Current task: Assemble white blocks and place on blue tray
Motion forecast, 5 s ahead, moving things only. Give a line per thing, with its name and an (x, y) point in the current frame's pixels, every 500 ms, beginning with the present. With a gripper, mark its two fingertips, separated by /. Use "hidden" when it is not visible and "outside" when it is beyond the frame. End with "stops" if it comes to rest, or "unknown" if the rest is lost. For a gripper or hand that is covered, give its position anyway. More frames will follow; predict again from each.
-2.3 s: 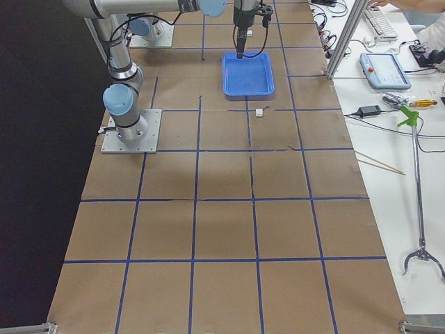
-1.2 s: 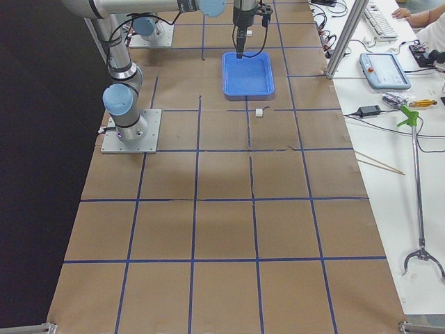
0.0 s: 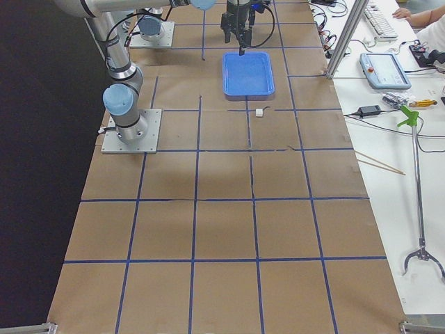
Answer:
small white block: hidden hidden hidden hidden hidden (243, 63) (240, 72) (239, 73) (239, 73) (239, 73) hidden
left gripper: outside outside (251, 25)/(252, 29) (249, 33)/(252, 36) (245, 48)/(250, 49) (240, 62)/(247, 62) (236, 68)/(245, 68) (234, 60)/(247, 60) (230, 46)/(248, 46) (220, 10)/(238, 10) outside
right gripper: (241, 55)/(227, 42) (253, 68)/(235, 61) (265, 81)/(244, 79) (271, 92)/(248, 93) (269, 102)/(249, 103) (268, 110)/(250, 110) (267, 112)/(251, 112) (265, 112)/(253, 112) (263, 111)/(255, 111) (263, 105)/(255, 105) (257, 91)/(250, 91)

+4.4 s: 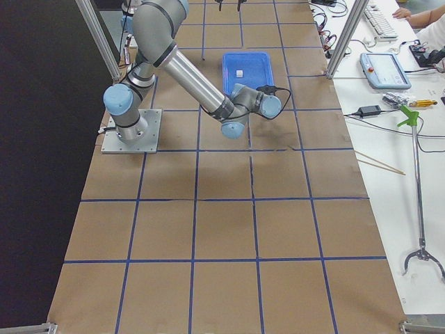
right gripper: (264, 106)/(256, 106) (258, 92)/(251, 92) (252, 78)/(245, 78) (248, 72)/(241, 71) (246, 73)/(239, 72) stops

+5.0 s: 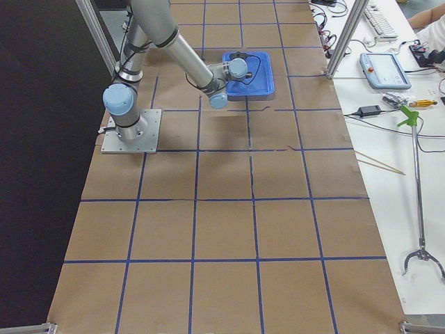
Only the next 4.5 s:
right gripper: (243, 74)/(236, 73) (243, 74)/(236, 73) (243, 74)/(236, 73) (245, 74)/(235, 72) (248, 75)/(235, 71) (250, 75)/(234, 70) (255, 76)/(239, 67) (249, 67)/(239, 57) (242, 56)/(239, 48) (238, 51)/(239, 42)

